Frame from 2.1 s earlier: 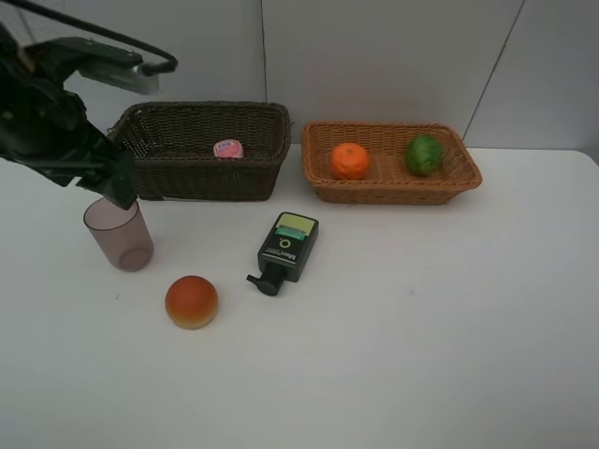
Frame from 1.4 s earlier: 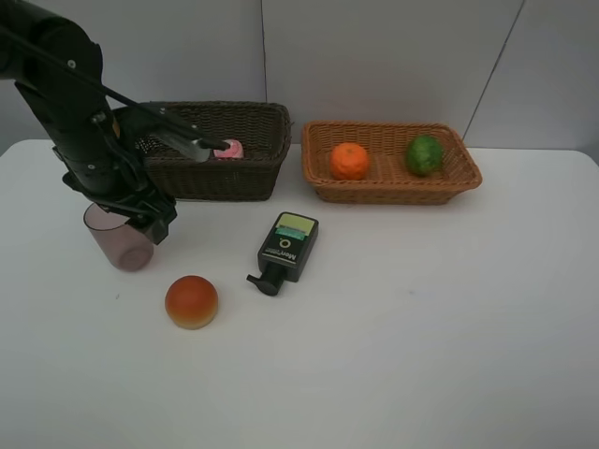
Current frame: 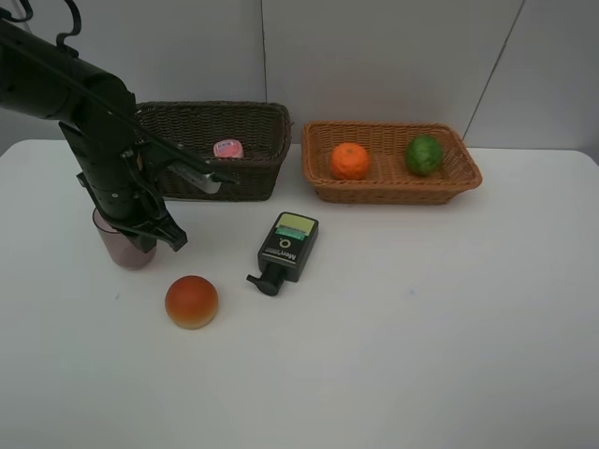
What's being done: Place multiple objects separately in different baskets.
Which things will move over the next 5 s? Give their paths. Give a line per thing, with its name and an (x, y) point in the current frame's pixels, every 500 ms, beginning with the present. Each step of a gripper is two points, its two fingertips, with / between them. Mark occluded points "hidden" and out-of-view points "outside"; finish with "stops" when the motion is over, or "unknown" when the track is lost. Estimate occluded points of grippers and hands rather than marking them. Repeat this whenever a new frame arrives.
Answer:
translucent purple cup: (125, 236) (125, 234) (119, 209) (121, 146) (139, 99) (161, 129) (165, 133) (168, 137) stops
black robot gripper: (137, 243)/(148, 252) (136, 242)/(147, 250) (134, 216)/(144, 224) (140, 150)/(151, 155) (157, 102)/(168, 106) (174, 132)/(185, 135) (168, 136)/(192, 140) (164, 140)/(201, 144) (198, 140)/(244, 149) (231, 140)/(288, 154) (251, 166)/(313, 175)

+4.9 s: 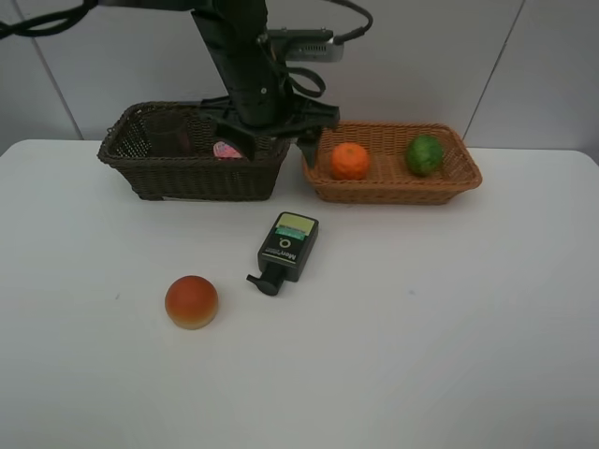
black pump bottle with green label: (285, 252) (285, 252) (285, 252) (285, 252) (285, 252) (285, 252) (285, 252) (282, 250) (280, 249) (273, 219) (261, 170)
black robot gripper: (249, 158)/(312, 167) (259, 190)/(319, 200) (260, 214)/(317, 223) (260, 223)/(315, 232) (261, 228)/(315, 240) (263, 234)/(314, 249) (262, 242)/(311, 258) (262, 245)/(306, 260) (262, 245)/(304, 260) (255, 215)/(297, 228) (242, 164)/(285, 175)

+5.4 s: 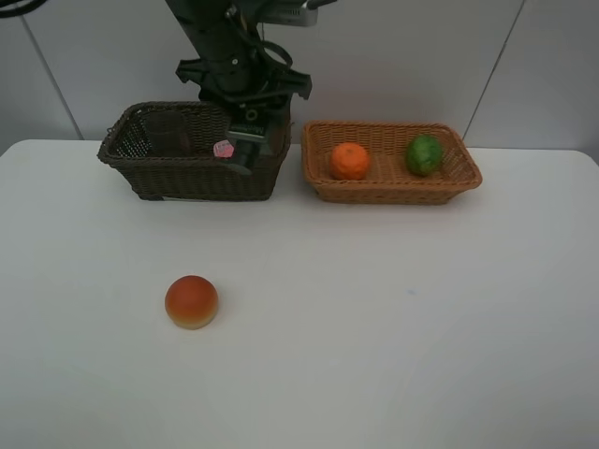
black pump bottle with green label: (251, 131) (247, 121) (242, 111) (241, 126) (245, 149) stops
black robot gripper: (232, 123)/(275, 133) (231, 113)/(270, 123) (230, 102)/(264, 113) (229, 115)/(263, 125) (220, 109)/(262, 118) (203, 122)/(248, 136) (185, 140)/(232, 160) (170, 211)/(193, 236) (162, 258)/(167, 286) (168, 276)/(168, 308) (176, 290)/(174, 326)

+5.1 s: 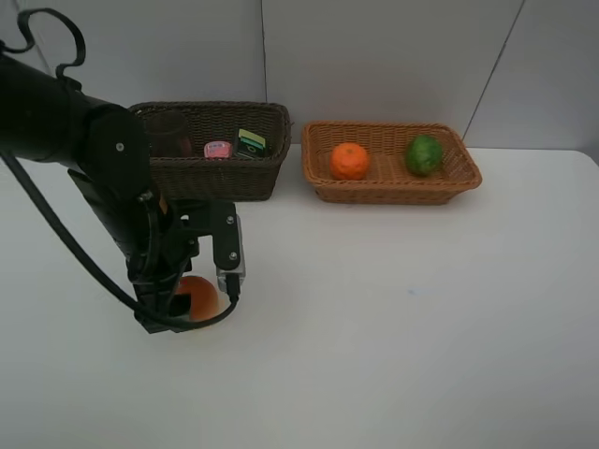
round orange-brown bun: (192, 302) (192, 296) (191, 297) (188, 302) (189, 303) (189, 303) (188, 302) (188, 302) (189, 303) (190, 302) (203, 272)
black robot gripper: (178, 292)/(175, 329) (183, 288)/(182, 327) (184, 288)/(183, 327) (182, 288)/(181, 327) (185, 285)/(184, 323) (188, 286)/(188, 324) (185, 291)/(185, 330) (184, 297)/(182, 338) (185, 296)/(182, 336) (186, 295)/(182, 335) (196, 266)/(207, 298)

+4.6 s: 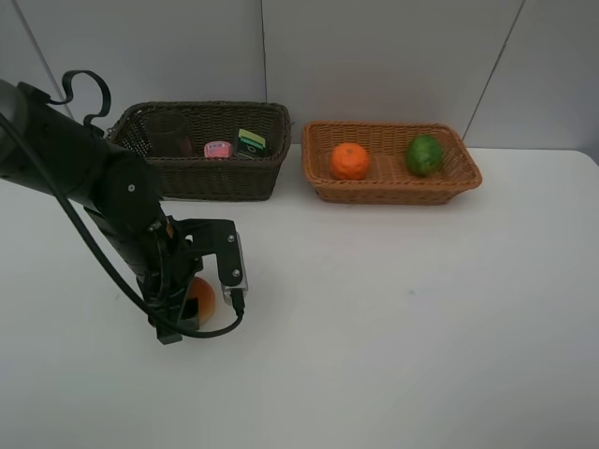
round orange-brown bun: (190, 301) (207, 262) (231, 176) (308, 123) hidden (382, 127) (384, 139) hidden (378, 148) stops
black robot gripper: (186, 295)/(183, 335) (199, 256)/(214, 287) (212, 169)/(254, 190) (290, 118)/(331, 134) (351, 104)/(380, 121) (375, 133)/(398, 155) (378, 140)/(398, 168) (369, 139)/(395, 170) (327, 130)/(364, 145) (176, 111)/(229, 118) (57, 125)/(98, 139)

